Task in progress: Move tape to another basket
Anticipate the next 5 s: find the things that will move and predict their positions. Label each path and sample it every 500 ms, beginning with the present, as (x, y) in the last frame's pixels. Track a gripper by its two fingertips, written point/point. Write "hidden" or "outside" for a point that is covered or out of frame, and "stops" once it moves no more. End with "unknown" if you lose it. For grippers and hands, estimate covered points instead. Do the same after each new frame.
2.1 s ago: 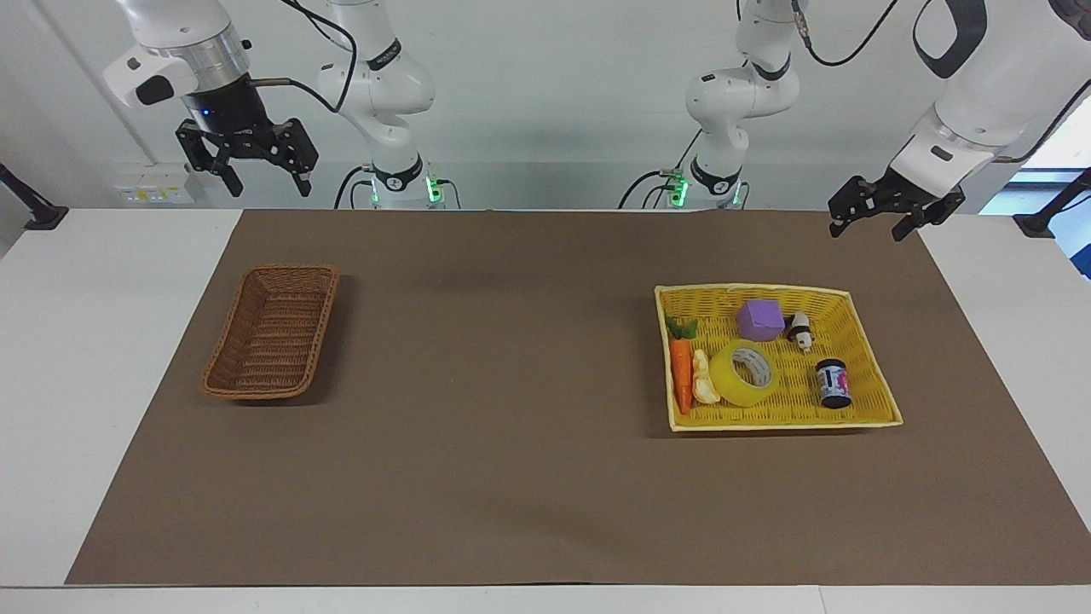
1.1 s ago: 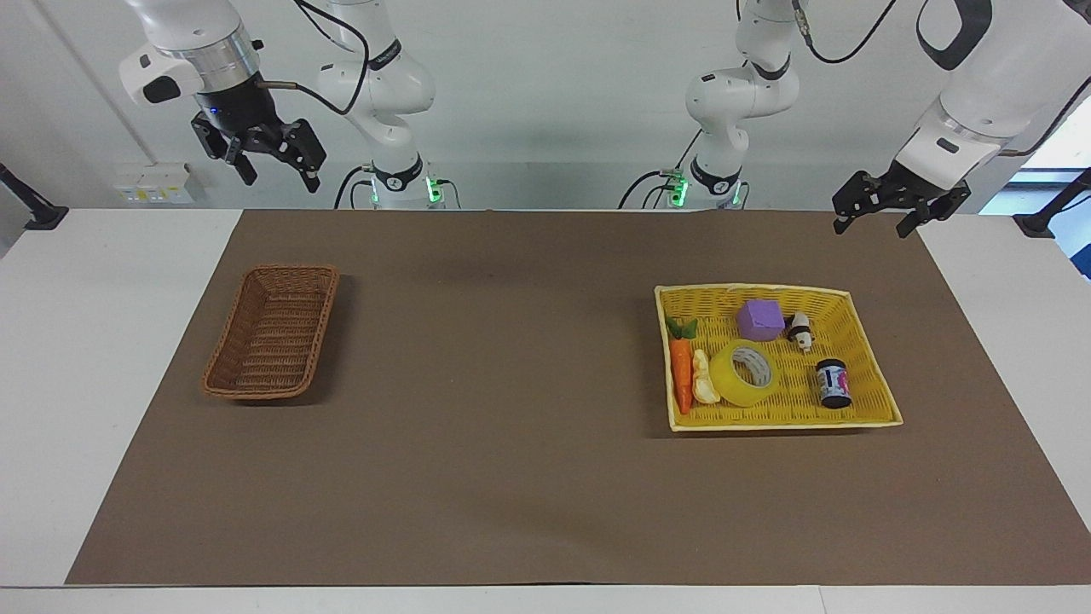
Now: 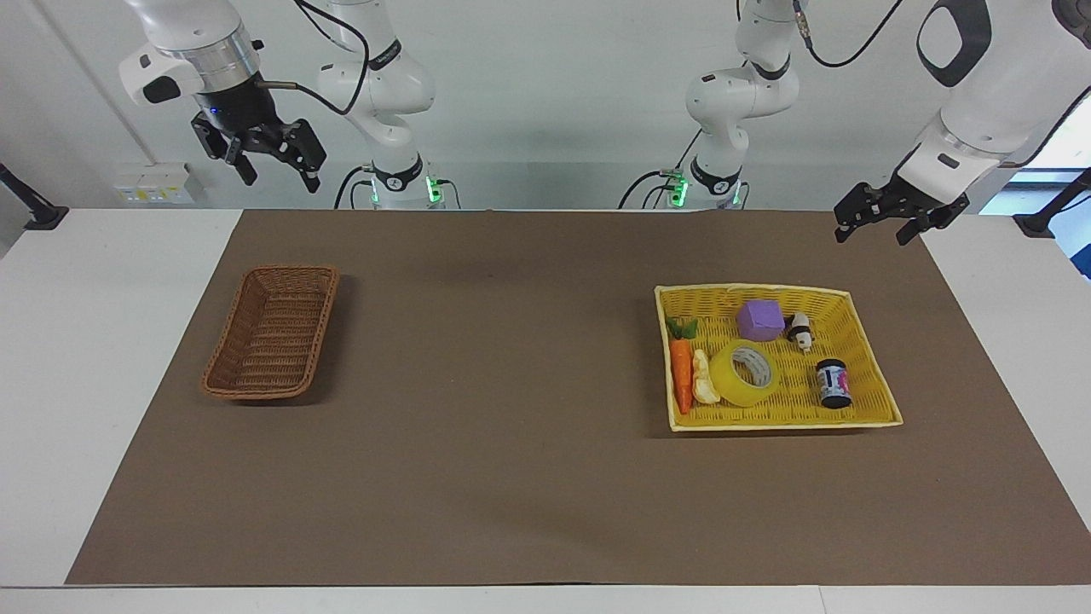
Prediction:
yellow tape roll: (743, 372) (743, 372) (743, 372) (744, 371) (747, 369) (760, 360) (756, 350) (685, 333) (603, 304) (539, 277) (492, 254)
robot's left gripper: (840, 253)/(894, 255) (816, 299)/(865, 302) (778, 354)/(820, 356) (764, 369)/(801, 369) (762, 372)/(776, 372) (778, 364)/(787, 364) (782, 350)/(791, 350) (702, 336)/(711, 335) (612, 306)/(622, 306) (534, 277)/(544, 280) (499, 257)/(509, 261)
robot's right gripper: (254, 180)/(312, 188) (254, 180)/(312, 187) (254, 180)/(312, 187) (254, 180)/(312, 187) (254, 180)/(312, 187) (254, 180)/(313, 187) (282, 180)/(338, 182) (314, 191)/(368, 189) (358, 215)/(410, 214) (410, 242)/(458, 243) (424, 248)/(469, 250)

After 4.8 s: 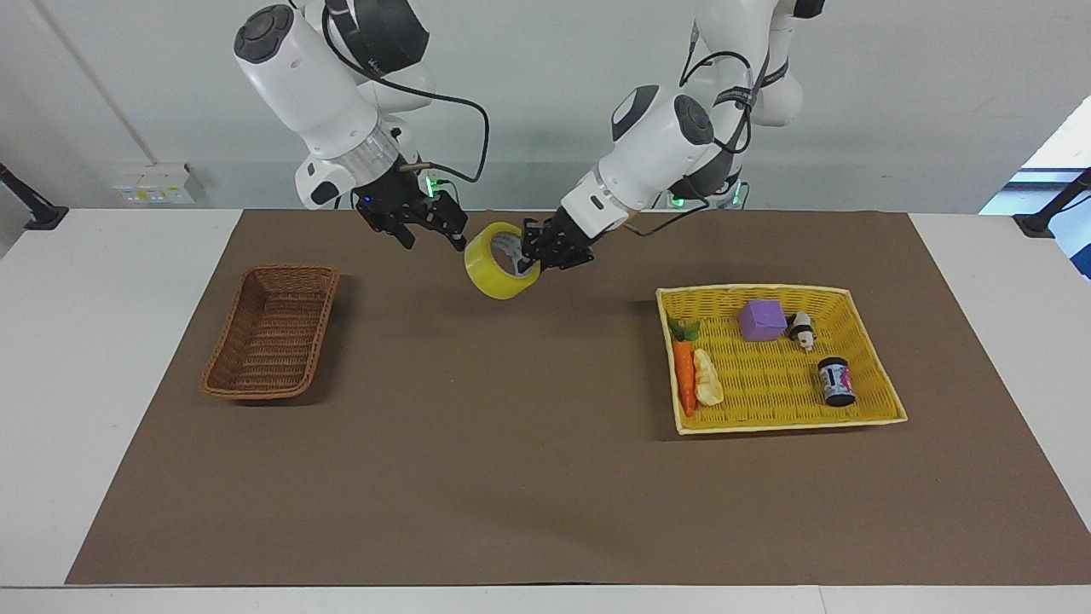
yellow tape roll: (501, 259) (482, 247) (469, 244) (459, 249) (455, 245) (442, 237) (380, 235) (315, 264) (289, 295) (281, 302) (277, 312)
robot's left gripper: (511, 264)/(521, 268) (489, 256)/(500, 261) (480, 259)/(490, 264) (476, 258)/(487, 263) (470, 249)/(496, 263) (498, 225)/(539, 242) (569, 253)/(609, 259) (701, 282)/(746, 285) (814, 264)/(872, 268) (832, 226)/(893, 229) (834, 226)/(895, 229)
robot's right gripper: (417, 245)/(464, 248) (419, 252)/(463, 251) (417, 241)/(462, 235) (431, 239)/(456, 235) (430, 240)/(453, 237) (430, 240)/(434, 240) (372, 237)/(376, 237) (293, 261)/(297, 261) (275, 299)/(278, 299) (267, 309)/(270, 309) (256, 315)/(277, 313)

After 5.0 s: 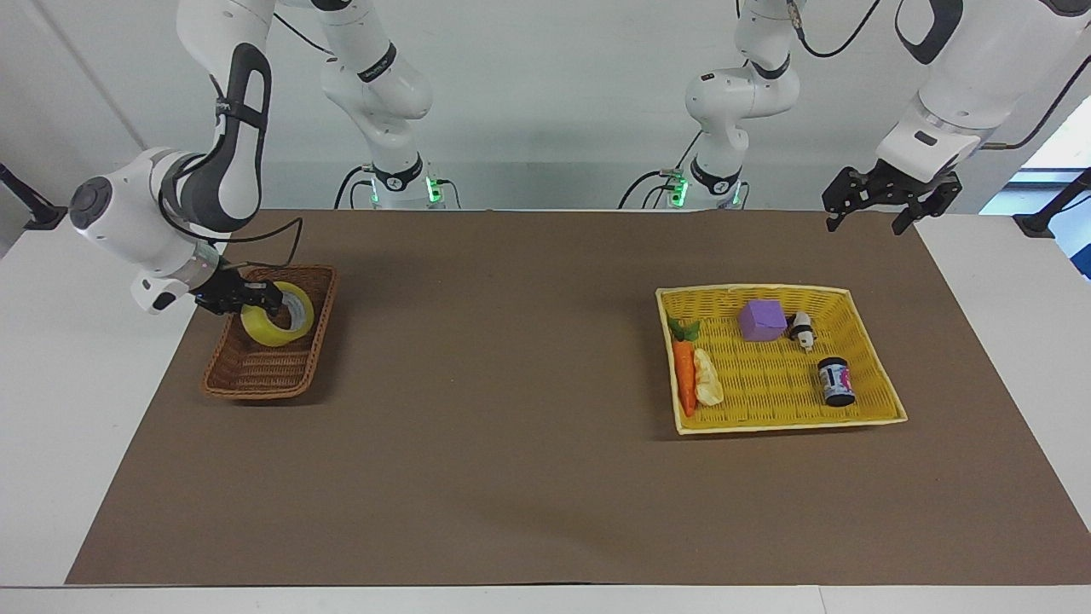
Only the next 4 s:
robot's right gripper: (257, 315)/(276, 313) (239, 315)/(282, 310) (230, 318)/(274, 313) (242, 303)/(295, 304) (254, 237)/(307, 246) (224, 180)/(280, 190) stops

